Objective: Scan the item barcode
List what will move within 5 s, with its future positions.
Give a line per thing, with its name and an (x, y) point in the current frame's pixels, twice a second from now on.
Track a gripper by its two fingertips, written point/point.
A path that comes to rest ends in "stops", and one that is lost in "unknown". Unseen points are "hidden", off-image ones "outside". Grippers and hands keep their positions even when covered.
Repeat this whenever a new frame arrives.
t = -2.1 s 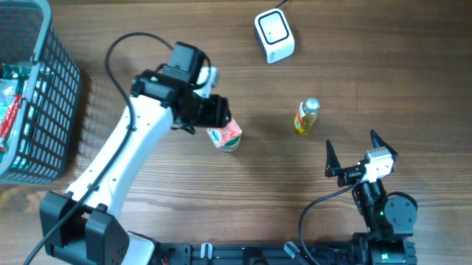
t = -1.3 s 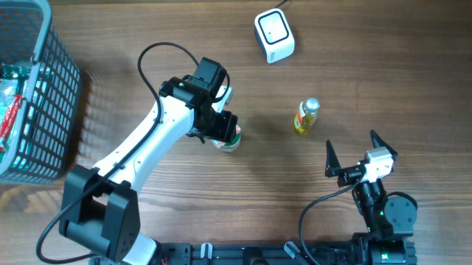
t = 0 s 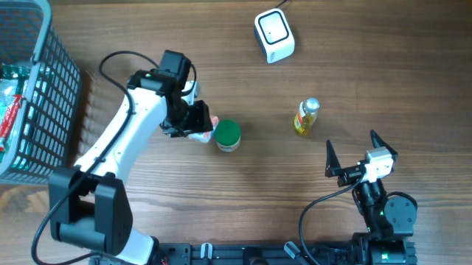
small red and white carton: (204, 129) (222, 112) (222, 112) hidden hidden hidden hidden hidden hidden hidden hidden
green-lidded jar: (228, 135) (228, 135) (228, 135) (229, 136) (229, 137) (230, 137) (232, 140) (240, 144) (246, 147) (249, 147) (252, 147)
robot's left gripper: (193, 132)/(211, 129) (193, 134)/(212, 131) (209, 126)/(220, 125) (209, 127)/(223, 125) (214, 116)/(234, 122) (225, 119)/(249, 137) (227, 126)/(247, 141) (237, 135)/(252, 146) (234, 133)/(267, 140) (241, 135)/(263, 158) (242, 136)/(269, 141)

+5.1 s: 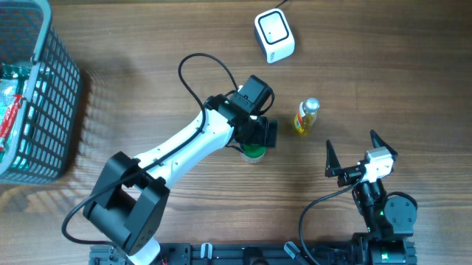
green-lidded jar: (253, 147) (253, 147) (254, 147) (255, 147) (256, 147) hidden hidden (269, 134) stops
robot's left gripper: (239, 135)/(273, 138) (237, 146)/(271, 155) (242, 149)/(269, 155) (246, 142)/(271, 143) (242, 147)/(270, 149) (254, 144)/(277, 145) (259, 135)/(284, 134) (238, 96)/(263, 94) (193, 103)/(197, 102) (207, 108)/(212, 107) (210, 108)/(215, 107)

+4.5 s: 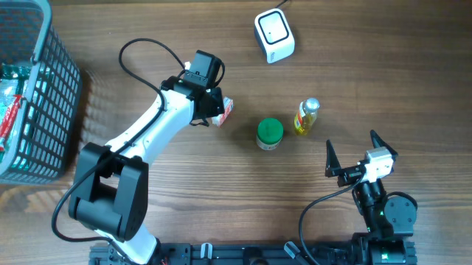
small red and white carton: (222, 112) (223, 112) (231, 118) (236, 120) (236, 121) (236, 121) (237, 121) (231, 112) hidden hidden (231, 134)
robot's left gripper: (207, 107)/(213, 106) (210, 108)/(216, 107) (213, 107)/(223, 107) (214, 108)/(227, 109) (225, 118)/(235, 122) (228, 118)/(234, 121) (229, 119)/(236, 122) (217, 107)/(217, 107) (223, 128)/(223, 128) (224, 137)/(224, 137) (230, 138)/(233, 138)

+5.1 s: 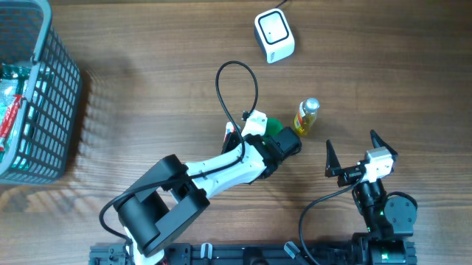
small red and white carton: (231, 134) (225, 135) (222, 136) (224, 137) (221, 136) (212, 134) (208, 131) (210, 131) hidden (225, 130) (225, 131)
robot's left gripper: (230, 137)/(233, 138) (232, 135)/(236, 136) (222, 125)/(226, 124) (211, 135)/(216, 135) (213, 135)/(213, 135) (209, 120)/(210, 120) (191, 124)/(198, 123) (204, 134)/(207, 134) (202, 122)/(202, 122) (219, 129)/(219, 129) (222, 134)/(228, 137)

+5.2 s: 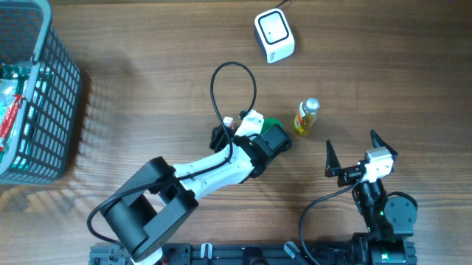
small red and white carton: (226, 131) (223, 134) hidden hidden hidden (237, 134) stops
robot's left gripper: (217, 131)/(236, 140) (205, 122)/(236, 125) (218, 136)/(237, 138) (222, 139)/(233, 140) (235, 143)/(246, 144) (227, 123)/(251, 123) outside outside outside/(9, 105) outside/(26, 119) outside/(35, 121)

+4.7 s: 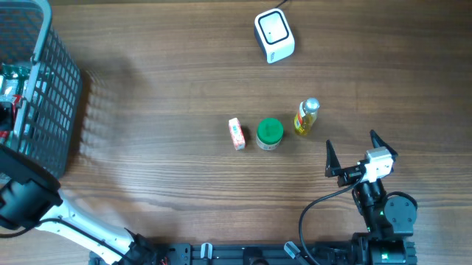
large green and white pouch: (9, 112) (9, 112) (9, 109) (9, 105) hidden (141, 72) (194, 117) (192, 120) stops
red stick sachet: (8, 122) hidden hidden hidden hidden hidden (174, 121) (172, 128) (169, 129) (164, 124) (164, 124)
small pale teal packet: (4, 99) hidden hidden hidden hidden hidden (188, 129) (187, 132) stops
robot's left gripper: outside/(26, 119) (2, 117)/(38, 124) (11, 121)/(25, 124) (8, 99)/(13, 99) outside (138, 68)/(143, 67) (187, 116)/(192, 116) (187, 121)/(194, 121) (174, 115)/(206, 119) (147, 109)/(181, 100) (126, 124)/(153, 104)

